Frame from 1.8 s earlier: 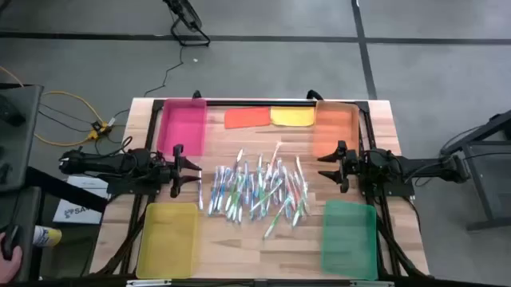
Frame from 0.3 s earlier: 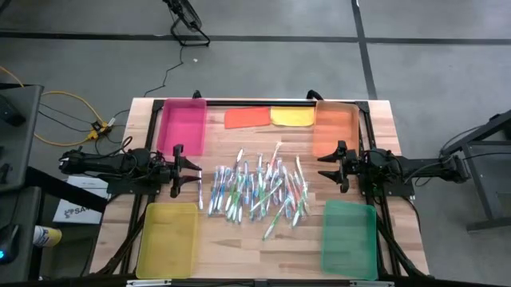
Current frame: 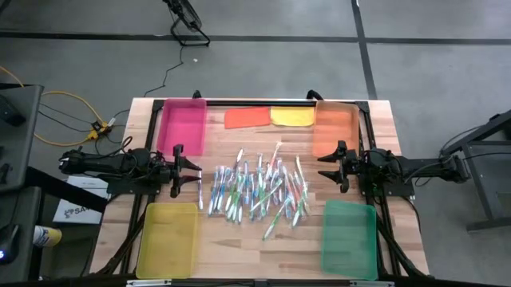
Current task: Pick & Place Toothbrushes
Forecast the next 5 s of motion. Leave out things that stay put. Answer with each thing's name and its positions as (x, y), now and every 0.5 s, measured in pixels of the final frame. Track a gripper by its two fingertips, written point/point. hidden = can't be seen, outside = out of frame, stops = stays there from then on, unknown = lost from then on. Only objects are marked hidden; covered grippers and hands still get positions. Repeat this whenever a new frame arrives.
green wrapped toothbrush: (302, 178) (302, 178) (302, 178) (302, 178) (302, 178) (302, 178) (302, 178) (305, 176) (318, 156) (333, 132) (332, 132)
robot's right gripper: (317, 172)/(317, 161) (318, 172)/(317, 161) (319, 171)/(318, 164) (317, 162)/(323, 158) (305, 170)/(314, 167) (297, 175)/(307, 173) (298, 175)/(303, 173) (300, 172)/(301, 172) (324, 147)/(324, 147) (336, 122)/(336, 122) (333, 123)/(338, 123)

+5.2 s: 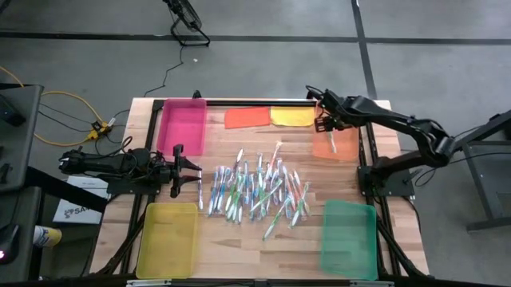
green wrapped toothbrush: (300, 205) (300, 205) (300, 205) (300, 205) (304, 194) (310, 177) (328, 131) (335, 123) (337, 130) (339, 137) (339, 137)
robot's right gripper: (329, 126)/(337, 125) (320, 166)/(323, 157) (313, 186)/(307, 177) (310, 195)/(304, 188) (307, 189)/(307, 187) (311, 179)/(311, 179) (342, 147)/(342, 147) (342, 141)/(343, 141) (333, 142)/(341, 143) (310, 168)/(316, 165) (302, 183)/(308, 179)

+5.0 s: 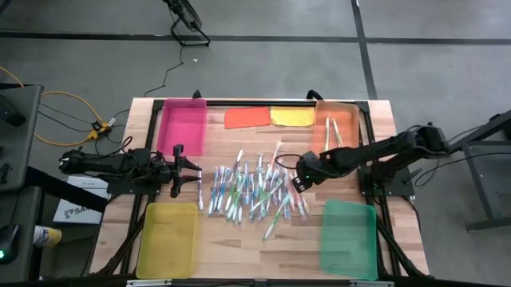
red wrapped toothbrush: (301, 193) (301, 193) (303, 192) (307, 190) (330, 218) (356, 234) (351, 237) (347, 239) stops
robot's right gripper: (302, 183)/(308, 179) (300, 187)/(306, 183) (302, 186)/(306, 184) (303, 186)/(303, 186) (328, 213)/(329, 213) (355, 228)/(355, 228) (350, 231)/(357, 229) (321, 215)/(328, 212) (305, 195)/(311, 192) (295, 198)/(300, 195) (303, 196)/(305, 194)

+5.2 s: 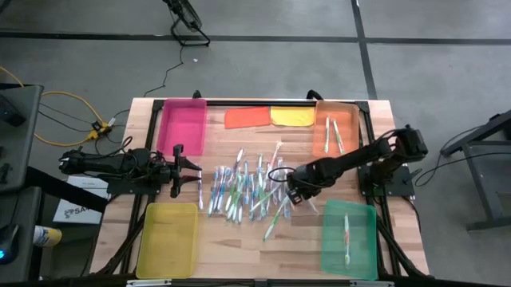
red wrapped toothbrush: (305, 196) (316, 191) (343, 222) (354, 237) stops
robot's right gripper: (305, 196)/(305, 196) (316, 190)/(316, 190) (345, 225)/(345, 225) (358, 236)/(358, 236) (348, 240)/(358, 237) (323, 221)/(331, 217) (298, 192)/(306, 189) (285, 195)/(292, 190) (288, 187)/(295, 184) (288, 187)/(293, 184) (291, 191)/(292, 191)

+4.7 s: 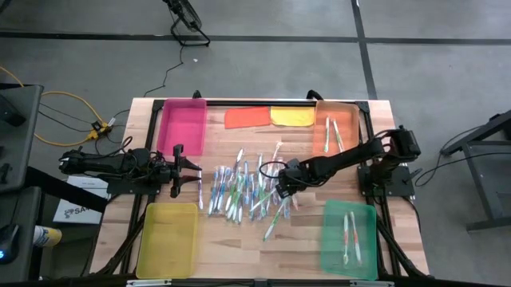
red wrapped toothbrush: (291, 187) (301, 189) (330, 216) (348, 231) (350, 234) stops
robot's right gripper: (289, 189)/(293, 187) (296, 192)/(297, 192) (328, 221)/(328, 221) (350, 234)/(351, 234) (349, 233)/(359, 231) (318, 191)/(327, 189) (290, 163)/(298, 161) (273, 150)/(282, 150) (272, 147)/(281, 147) (273, 151)/(281, 150) (275, 152)/(275, 152)

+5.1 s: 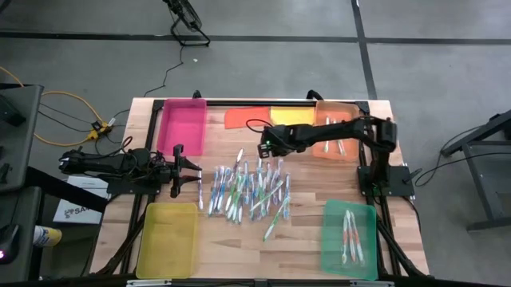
red wrapped toothbrush: (272, 160) (313, 178) (344, 217) (351, 236) (347, 241) (343, 240) stops
blue wrapped toothbrush: (287, 197) (287, 197) (287, 197) (287, 197) (287, 197) (287, 197) (287, 197) (287, 197) (287, 197) (296, 196) (298, 185)
robot's right gripper: (274, 151)/(274, 151) (309, 162)/(309, 162) (342, 197)/(342, 197) (347, 218)/(347, 218) (347, 224)/(350, 223) (331, 221)/(341, 218) (306, 189)/(314, 186) (288, 183)/(296, 180) (286, 187)/(294, 185) (293, 187)/(295, 187) (294, 180)/(295, 180)

